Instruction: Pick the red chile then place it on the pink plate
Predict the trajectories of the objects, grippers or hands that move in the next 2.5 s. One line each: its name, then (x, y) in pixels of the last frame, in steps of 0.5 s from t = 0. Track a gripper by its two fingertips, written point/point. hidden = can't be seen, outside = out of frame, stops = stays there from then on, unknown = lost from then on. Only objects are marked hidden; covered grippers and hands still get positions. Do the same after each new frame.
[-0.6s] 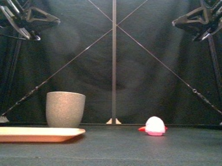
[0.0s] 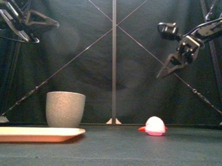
red chile pepper: (154, 129) (154, 129) (154, 129) (152, 128) (155, 128) (158, 129)
left gripper: (59, 24)/(58, 26) (58, 26)/(58, 28) (58, 27)/(58, 29) (59, 28)/(58, 30) (58, 30)/(58, 31) (58, 31)/(58, 32)
right gripper: (157, 77)/(159, 78) (154, 103)/(152, 101) (155, 124)/(151, 122) (154, 129)/(152, 127) (155, 128)/(153, 127) (156, 128)/(155, 126)

